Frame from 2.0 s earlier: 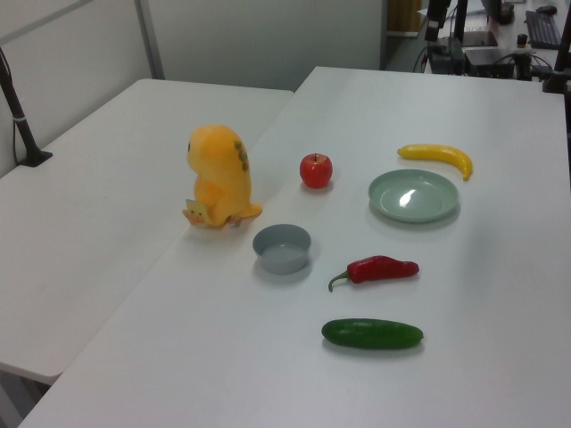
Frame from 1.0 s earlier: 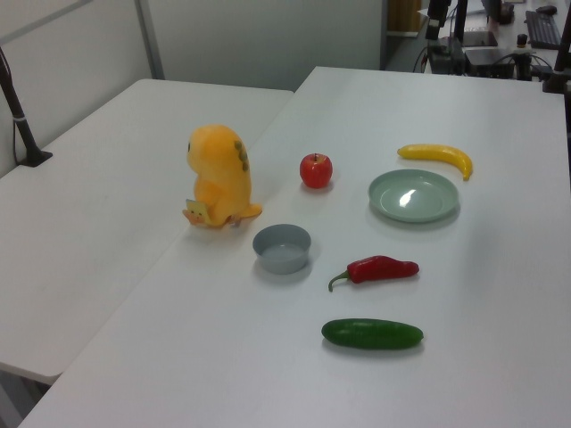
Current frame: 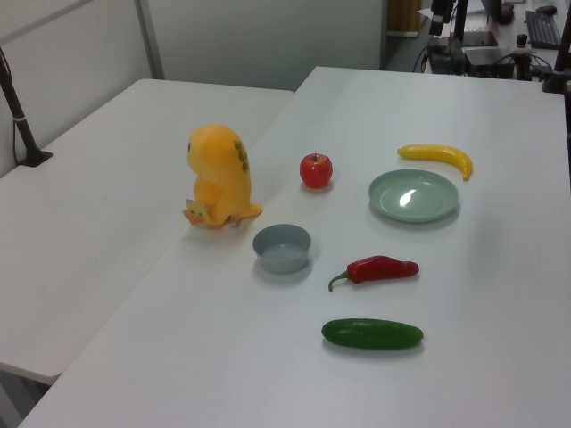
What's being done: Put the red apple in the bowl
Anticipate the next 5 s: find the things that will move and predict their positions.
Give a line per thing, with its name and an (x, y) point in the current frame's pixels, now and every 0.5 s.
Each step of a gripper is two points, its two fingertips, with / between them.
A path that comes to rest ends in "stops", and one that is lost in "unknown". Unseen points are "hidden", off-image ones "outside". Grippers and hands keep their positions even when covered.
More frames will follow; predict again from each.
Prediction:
red apple: (316, 170) (316, 170) (316, 170) (316, 170) (316, 170) (316, 170) (316, 170) (316, 170) (317, 169) (316, 168) (312, 149)
gripper: (443, 23)/(434, 35) (419, 41)/(408, 53) (382, 66)/(369, 77) (358, 93)/(344, 105) (334, 116)/(319, 131) (323, 133)/(309, 149) (323, 139)/(309, 156) (320, 150)/(305, 168) (320, 155)/(306, 173) (321, 163)/(309, 180) (318, 143)/(305, 159)

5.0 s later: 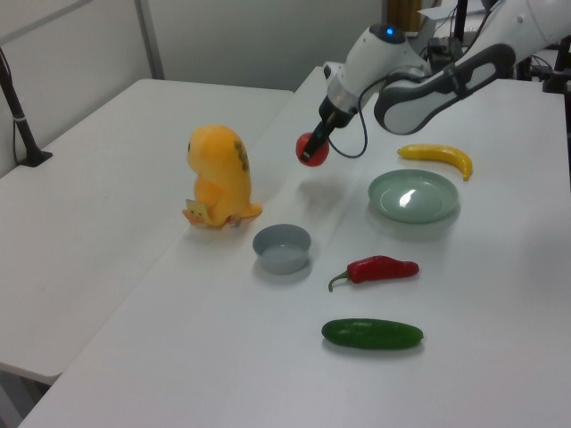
red apple: (312, 149) (333, 107) (345, 107) (335, 147) (314, 183) (295, 206) (288, 229) (284, 238) stops
gripper: (318, 142)/(305, 158) (338, 100)/(321, 114) (350, 101)/(335, 117) (339, 140)/(327, 159) (317, 174)/(306, 194) (295, 196)/(286, 215) (288, 222)/(280, 243) (286, 220)/(277, 243) (285, 212)/(273, 237) (297, 160)/(280, 182) (372, 97)/(345, 112)

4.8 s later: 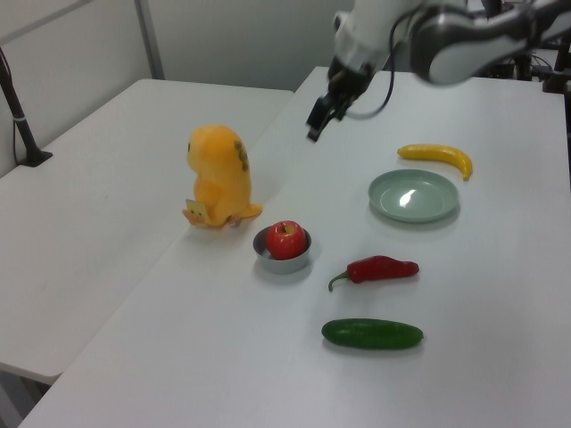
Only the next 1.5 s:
gripper: (338, 118)/(314, 136) (432, 66)/(401, 81) (460, 55)/(433, 67) (429, 57)/(416, 70)

